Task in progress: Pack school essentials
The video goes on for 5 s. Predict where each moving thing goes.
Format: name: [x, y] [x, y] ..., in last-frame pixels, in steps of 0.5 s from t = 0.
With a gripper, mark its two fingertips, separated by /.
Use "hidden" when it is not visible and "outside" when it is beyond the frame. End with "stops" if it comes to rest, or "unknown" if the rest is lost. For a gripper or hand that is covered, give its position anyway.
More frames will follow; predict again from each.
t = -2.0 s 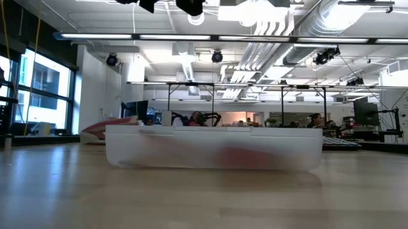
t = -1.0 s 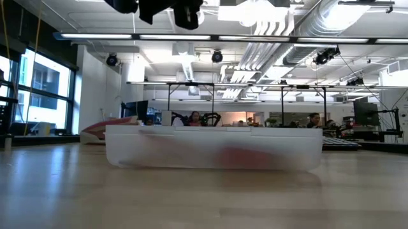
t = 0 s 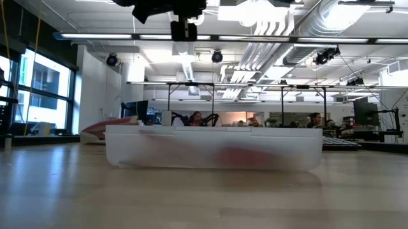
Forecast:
yellow and green crayon box: hidden hidden [228, 0] [227, 0] [225, 0] [224, 0] [223, 2] [225, 10] [248, 30] [263, 48] [247, 55]
robot's left gripper: outside outside outside outside outside [220, 1]/outside [221, 7]/outside [221, 18]/outside [221, 12]/outside [216, 16]/outside [207, 12]/outside
robot's right gripper: outside outside outside/[239, 3] outside/[241, 5] outside/[236, 9] outside/[234, 6] outside/[234, 2] outside/[235, 6] [242, 8]/[242, 15] [273, 43]/[274, 50] [257, 35]/[259, 44]

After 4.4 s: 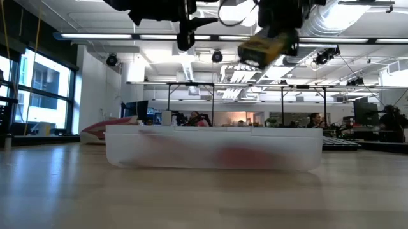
yellow and green crayon box: [266, 46] [250, 54] [235, 61] [217, 71] [214, 99] [220, 109] [228, 117] [229, 128] stops
robot's left gripper: [217, 17]/outside [208, 15]/outside [202, 9]/outside [200, 12]/outside [199, 15]/outside [198, 15]/[198, 1] [198, 15]/[198, 1] [198, 18]/[197, 2] [187, 23]/[187, 6] [151, 46]/[153, 29] [116, 75]/[123, 57]
robot's right gripper: [268, 35]/[269, 42] [264, 38]/[266, 46] [247, 44]/[251, 53] [220, 64]/[225, 74] [215, 88]/[223, 102] [216, 80]/[231, 105] [248, 84]/[263, 103] [265, 67]/[275, 81] [266, 70]/[273, 82] [264, 84]/[269, 94] [249, 103]/[254, 113]

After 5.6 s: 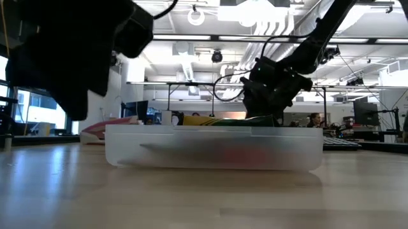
yellow and green crayon box: [229, 130] [229, 130] [230, 130] [231, 130] [232, 130] [234, 130] [238, 130] stops
translucent pencil case with teal lid: [214, 148] [214, 148] [217, 148] [220, 146] [223, 144] [228, 137] [235, 123] [236, 128] [236, 132] [237, 136] [238, 136]
robot's left gripper: [87, 123]/[103, 103] [103, 167]/[125, 153] [125, 179]/[149, 165] [125, 179]/[150, 165] [126, 179]/[151, 164] [128, 178]/[153, 164] [148, 174]/[172, 161] [172, 166]/[194, 155] [146, 155]/[166, 145] [93, 109]/[105, 97] [183, 85]/[191, 73]
robot's right gripper: [240, 132]/[246, 141] [244, 140]/[247, 146] [244, 133]/[244, 134] [249, 138]/[249, 138] [252, 139]/[252, 139] [250, 113]/[250, 113] [249, 91]/[249, 91] [251, 82]/[251, 82] [251, 87]/[251, 87] [256, 85]/[256, 85] [258, 90]/[258, 90]

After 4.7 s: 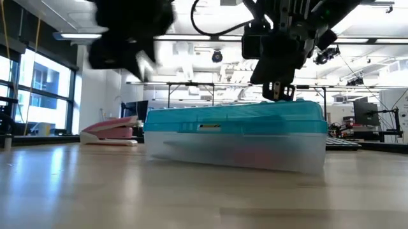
yellow and green crayon box: [240, 130] [242, 131] [244, 131] [247, 131] [250, 132] stops
robot's left gripper: [142, 88]/[153, 75] [185, 98]/[193, 89] [186, 110]/[190, 107] [185, 116]/[185, 115] [184, 116]/[184, 116] [186, 117]/[186, 117] [193, 100]/[193, 100] [214, 22]/[214, 22] outside outside [118, 0]/[118, 0]
robot's right gripper: [252, 81]/[252, 81] [267, 97]/[267, 97] [295, 113]/[295, 113] [288, 119]/[288, 119] [279, 125]/[279, 125] [283, 127]/[283, 127] [272, 92]/[272, 92] [269, 34]/[269, 34] [290, 4]/[290, 4] [302, 3]/[302, 3] outside

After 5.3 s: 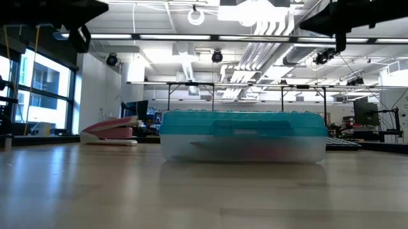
robot's left gripper: [108, 5]/[108, 5] [111, 36]/[111, 36] [113, 37]/[113, 37] [113, 38]/[113, 38] stops
robot's right gripper: [299, 26]/[299, 26] [302, 36]/[302, 36] [317, 56]/[317, 56] [307, 69]/[307, 69] [307, 78]/[307, 78] stops

